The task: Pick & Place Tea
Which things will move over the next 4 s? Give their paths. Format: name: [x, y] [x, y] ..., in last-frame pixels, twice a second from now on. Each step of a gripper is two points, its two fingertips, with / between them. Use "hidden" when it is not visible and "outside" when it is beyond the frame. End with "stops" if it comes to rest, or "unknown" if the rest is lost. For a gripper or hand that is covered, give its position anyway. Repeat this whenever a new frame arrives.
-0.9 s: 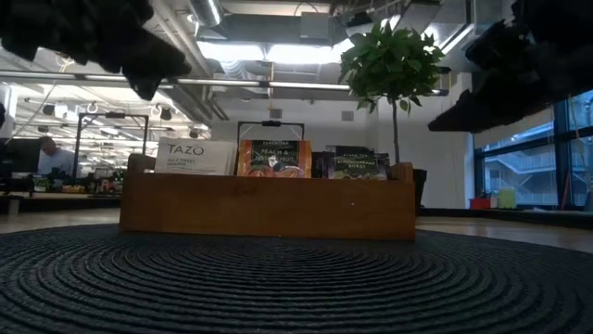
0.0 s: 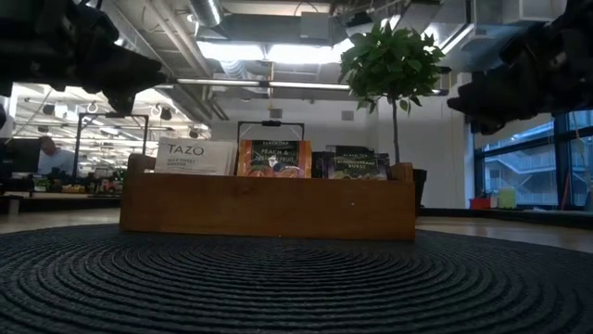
robot's left gripper: [166, 76]/[161, 67] [155, 83]/[149, 73] [155, 91]/[150, 81] stops
robot's right gripper: [454, 93]/[444, 104] [462, 71]/[454, 84] [459, 92]/[452, 99] stops

